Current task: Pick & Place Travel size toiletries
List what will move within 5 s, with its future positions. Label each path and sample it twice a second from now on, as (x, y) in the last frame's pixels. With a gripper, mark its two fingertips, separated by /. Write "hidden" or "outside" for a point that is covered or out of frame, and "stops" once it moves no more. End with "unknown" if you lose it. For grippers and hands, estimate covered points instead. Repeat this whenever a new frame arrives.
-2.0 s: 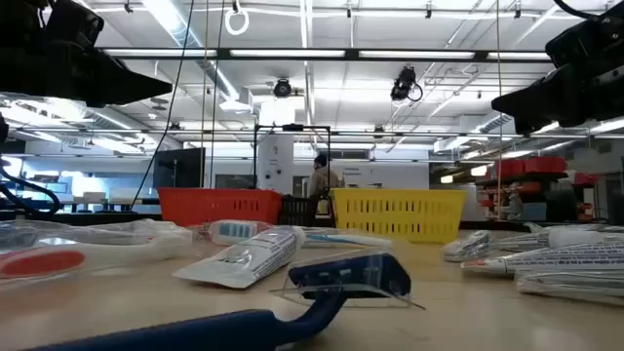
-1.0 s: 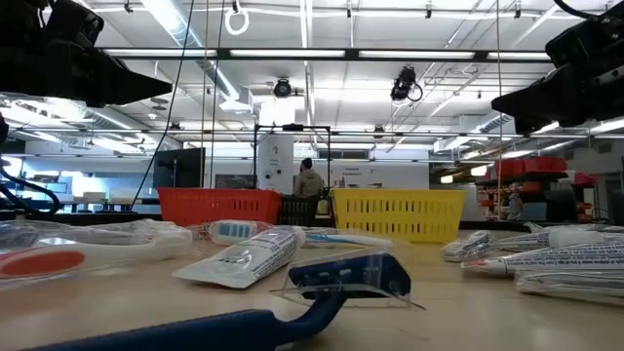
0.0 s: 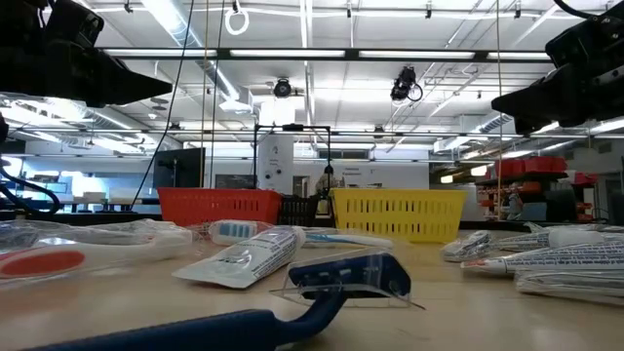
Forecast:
robot's left gripper: (171, 88)/(170, 88) (171, 88)/(170, 88) (171, 88)/(170, 88) (171, 88)/(170, 88) (171, 88)/(170, 88) (171, 87)/(170, 88) (171, 87)/(170, 88) (171, 87)/(170, 88) (171, 87)/(170, 88) (171, 87)/(170, 88) (166, 77)/(164, 77)

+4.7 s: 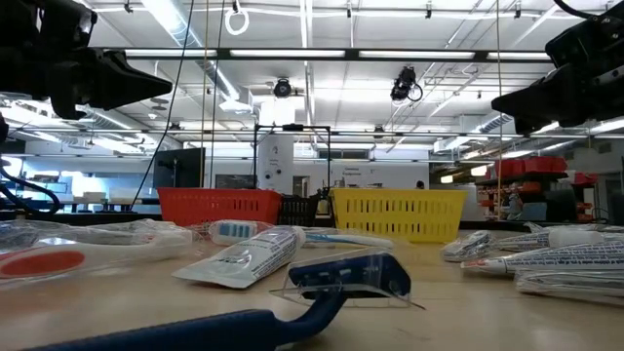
white toothpaste tube: (125, 232) (125, 232) (125, 232) (125, 232) (125, 232) (125, 232) (125, 232) (125, 232) (139, 219) (191, 180) (239, 149)
robot's left gripper: (171, 87)/(170, 88) (162, 50)/(159, 49) (158, 22)/(155, 19) (175, 62)/(168, 54) (206, 69)/(196, 57) (207, 108)/(192, 93) (177, 170)/(151, 154) (157, 227)/(126, 224) (155, 241)/(138, 242) (242, 163)/(239, 161) (254, 164)/(254, 166)
robot's right gripper: (494, 106)/(494, 106) (493, 89)/(493, 89) (510, 7)/(510, 7) (474, 69)/(474, 70) (449, 43)/(449, 44) (384, 64)/(384, 65) (374, 82)/(376, 84) (376, 117)/(378, 121) (377, 121)/(380, 126) stops

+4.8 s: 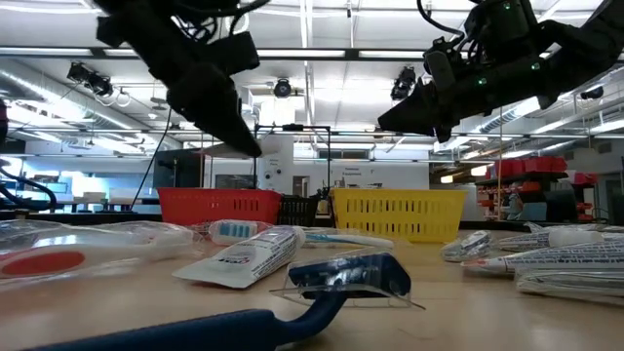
wrapped blue and white toothbrush: (296, 236) (296, 236) (296, 236) (296, 236) (296, 236) (299, 235) (306, 228) (332, 197) (358, 166) (378, 142) (377, 148)
robot's left gripper: (259, 154)/(258, 154) (237, 192)/(237, 193) (242, 181)/(243, 186) (274, 128)/(270, 119) (248, 215)/(234, 215) (243, 236)/(230, 240) (247, 228)/(241, 229) (280, 178)/(277, 178) (315, 138)/(315, 137) stops
robot's right gripper: (378, 122)/(380, 127) (378, 122)/(380, 127) (377, 118)/(378, 123) (378, 113)/(378, 119) (378, 113)/(378, 119) (382, 113)/(381, 120) (376, 63)/(372, 70) (346, 113)/(343, 116) (352, 127)/(348, 130) (365, 154)/(361, 155) (365, 158)/(363, 158)

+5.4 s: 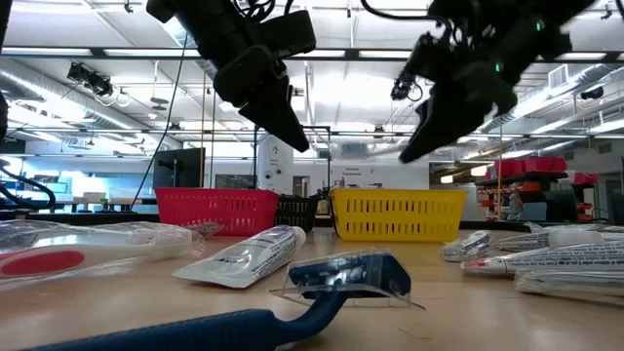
wrapped blue and white toothbrush: (400, 150) (409, 182) (416, 202) stops
small clear-wrapped toiletry packet: (183, 232) (183, 232) (183, 232) (183, 232) (183, 232) (183, 232) (182, 232) (184, 227) (212, 210) (236, 194) (261, 177)
robot's left gripper: (306, 145)/(306, 148) (299, 148)/(298, 153) (286, 157)/(285, 160) (276, 165)/(275, 163) (263, 163)/(258, 161) (203, 185)/(207, 187) (180, 211)/(187, 218) (181, 236)/(187, 240) (236, 201)/(239, 201) (281, 152)/(283, 153) (273, 173)/(274, 174)
robot's right gripper: (405, 159)/(404, 159) (433, 175)/(431, 176) (405, 184)/(402, 183) (340, 116)/(337, 122) (345, 122)/(339, 128) (307, 127)/(303, 133) (305, 124)/(301, 129) (303, 121)/(299, 127) (302, 120)/(299, 126) (332, 157)/(327, 162) (313, 151)/(311, 150)

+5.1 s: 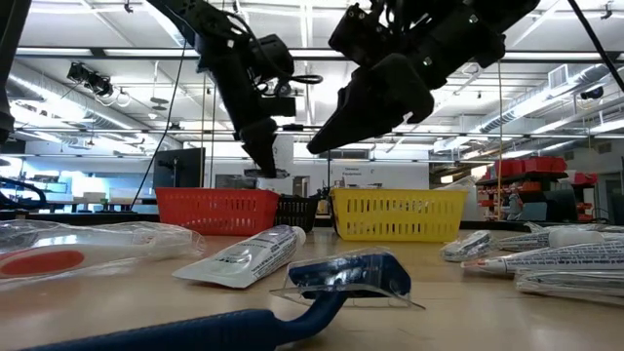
robot's left gripper: (272, 176)/(273, 177) (275, 185)/(276, 187) (277, 169)/(282, 170) (242, 103)/(245, 97) (200, 101)/(203, 94) (191, 92)/(192, 85) (144, 118)/(148, 111) (2, 184)/(12, 182) outside outside outside
robot's right gripper: (311, 149)/(309, 148) (303, 140)/(303, 139) (304, 142)/(304, 142) (304, 142)/(304, 142) (296, 130)/(296, 131) (310, 93)/(296, 105) (298, 70)/(288, 86) (304, 58)/(292, 77) (304, 61)/(289, 73) (293, 59)/(281, 69) (292, 60)/(280, 70)

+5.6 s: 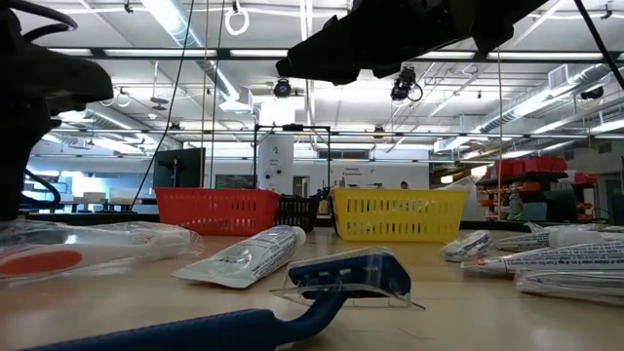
dark blue disposable razor: (12, 239) (12, 239) (58, 210) (189, 97) (296, 40) (319, 28) (317, 25) (316, 27) (316, 31) (318, 45) (319, 57)
robot's left gripper: outside outside/(2, 243) (56, 221)/(67, 219) (205, 95)/(211, 91) (316, 35)/(319, 31) (331, 27)/(334, 23) (331, 22)/(334, 17) (331, 23)/(334, 19) (331, 24)/(334, 19) (328, 29)/(333, 23) (306, 59)/(316, 52)
robot's right gripper: (291, 58)/(280, 68) (291, 58)/(280, 68) (291, 59)/(279, 69) (336, 47)/(329, 52) (360, 51)/(353, 63) (319, 27)/(314, 43) (314, 32)/(311, 48) (300, 12)/(296, 31) (297, 31)/(296, 37) (297, 39)/(296, 43) (309, 99)/(309, 101)

